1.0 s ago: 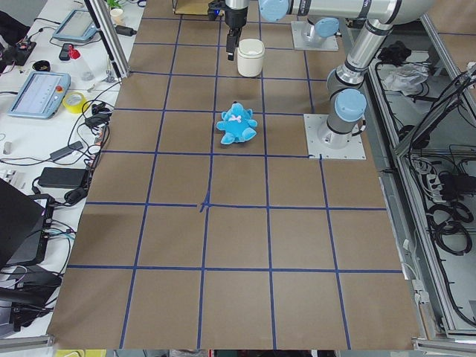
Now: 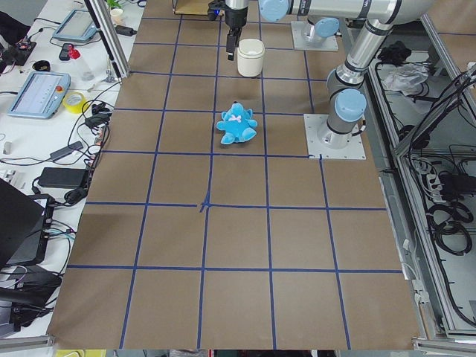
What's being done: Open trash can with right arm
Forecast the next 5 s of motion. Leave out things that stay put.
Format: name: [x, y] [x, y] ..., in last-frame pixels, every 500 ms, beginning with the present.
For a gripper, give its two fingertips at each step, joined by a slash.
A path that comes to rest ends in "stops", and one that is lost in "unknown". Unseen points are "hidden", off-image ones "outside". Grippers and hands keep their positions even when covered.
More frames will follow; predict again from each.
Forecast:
right gripper: [237, 25]/[237, 24] [237, 25]/[237, 24] [237, 25]/[237, 24] [237, 25]/[237, 24] [239, 25]/[239, 24] [243, 26]/[243, 25] [245, 31]/[245, 29] [248, 36]/[248, 34] [249, 38]/[249, 37] stops

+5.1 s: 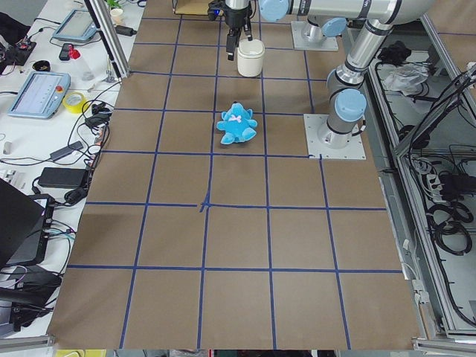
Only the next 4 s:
right gripper: [250, 41]/[250, 39] [250, 41]/[250, 39] [249, 38]/[249, 36] [247, 34]/[247, 32] [243, 28]/[243, 27] [240, 26]/[240, 24] stops

